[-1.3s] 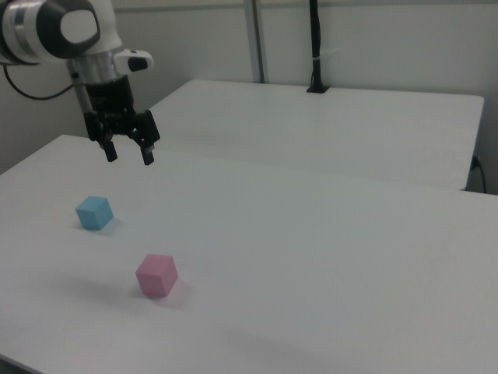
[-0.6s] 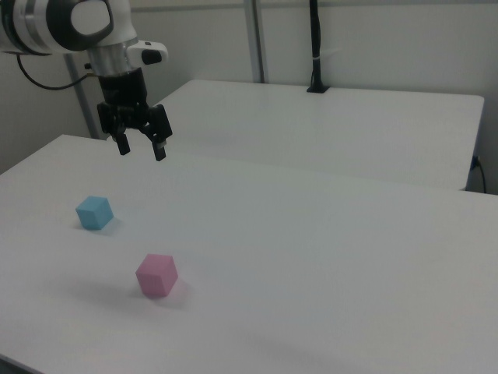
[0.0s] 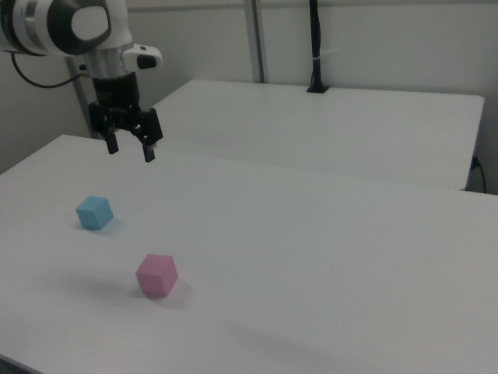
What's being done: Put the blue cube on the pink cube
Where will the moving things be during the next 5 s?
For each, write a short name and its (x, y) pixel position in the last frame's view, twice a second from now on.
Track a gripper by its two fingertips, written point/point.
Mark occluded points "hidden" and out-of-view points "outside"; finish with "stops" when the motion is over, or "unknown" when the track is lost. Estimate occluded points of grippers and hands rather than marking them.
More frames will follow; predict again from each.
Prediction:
blue cube: (95, 213) (95, 212) (95, 211) (96, 210) (96, 210) (96, 208) (97, 204) (98, 201) (114, 212) (132, 226) (146, 238)
gripper: (150, 161)/(116, 154) (129, 171)/(98, 164) (113, 195)/(83, 191) (114, 206)/(87, 204) (113, 198)/(86, 195) (106, 200)/(78, 197) (105, 211)/(79, 209) (102, 209)/(86, 207) (107, 163)/(91, 161) (138, 203)/(118, 201) (159, 243)/(138, 241)

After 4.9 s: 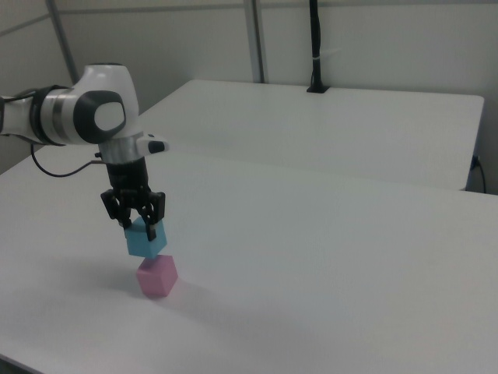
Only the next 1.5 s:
blue cube: (146, 237) (149, 243) (152, 249) (155, 254)
gripper: (152, 239)/(132, 237) (163, 251)/(142, 249) (163, 253)/(139, 251) (168, 235)/(132, 231)

